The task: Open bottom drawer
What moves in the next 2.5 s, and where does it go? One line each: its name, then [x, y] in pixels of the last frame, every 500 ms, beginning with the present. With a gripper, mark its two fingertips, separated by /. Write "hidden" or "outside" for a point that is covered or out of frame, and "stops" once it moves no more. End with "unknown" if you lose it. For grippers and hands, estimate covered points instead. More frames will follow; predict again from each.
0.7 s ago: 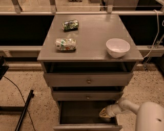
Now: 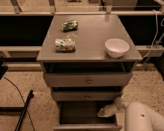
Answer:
gray drawer with round knob: [87, 116] [88, 117] [88, 118] [88, 119] [88, 121] [88, 121]
robot gripper with yellow fingers: [98, 115]/[98, 116] [98, 119]/[99, 120] [99, 123]/[100, 124] [100, 126]/[101, 128] [101, 127]/[103, 130] [104, 128]/[105, 130]

